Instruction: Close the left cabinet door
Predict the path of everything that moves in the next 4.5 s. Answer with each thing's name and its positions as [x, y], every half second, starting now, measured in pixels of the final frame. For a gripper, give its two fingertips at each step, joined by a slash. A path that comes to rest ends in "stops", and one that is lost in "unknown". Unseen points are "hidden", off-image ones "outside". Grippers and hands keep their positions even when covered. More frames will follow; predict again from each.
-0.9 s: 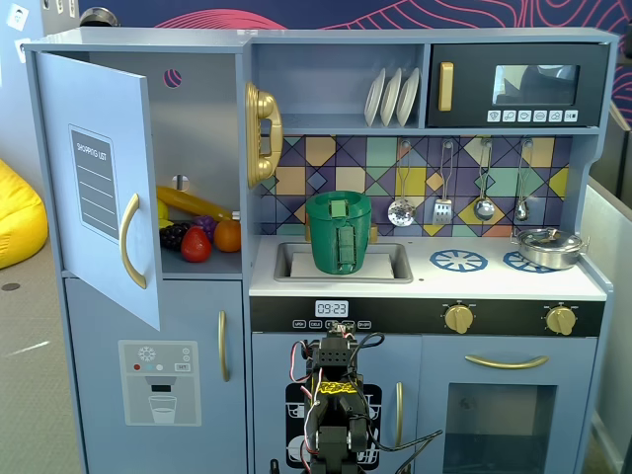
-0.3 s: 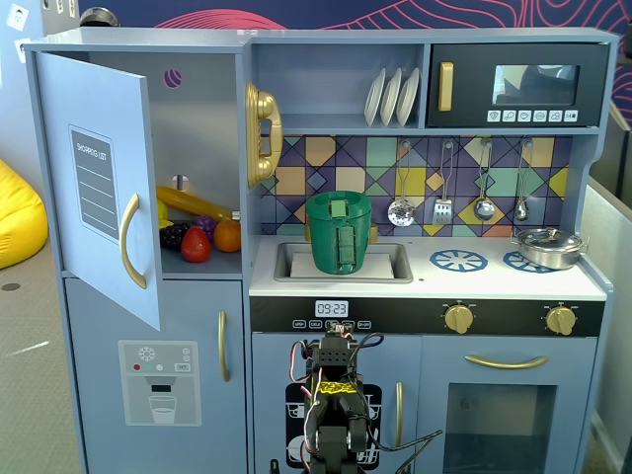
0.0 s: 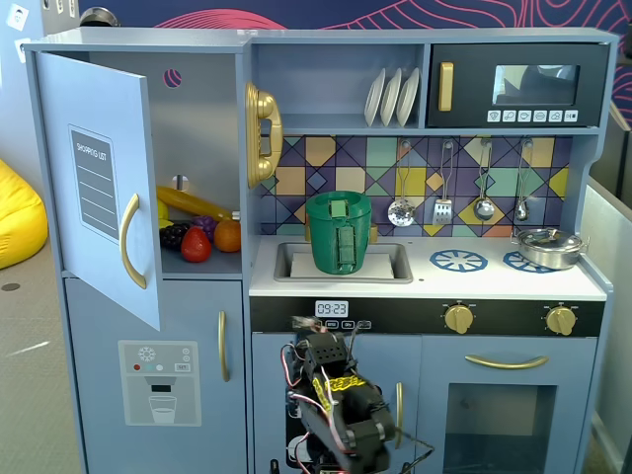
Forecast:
blue door with shopping list: [100, 184] [100, 184] [100, 184] [110, 181] [121, 179] [131, 176] [137, 171] [143, 166] stops
gripper: [322, 427]/[322, 427] [210, 348]/[210, 348] [152, 310]/[152, 310] [112, 301]/[112, 301] [121, 281]/[121, 281] [169, 256]/[169, 256] [211, 230]/[211, 230] [220, 285]/[220, 285] [318, 366]/[318, 366] [351, 426]/[350, 426]

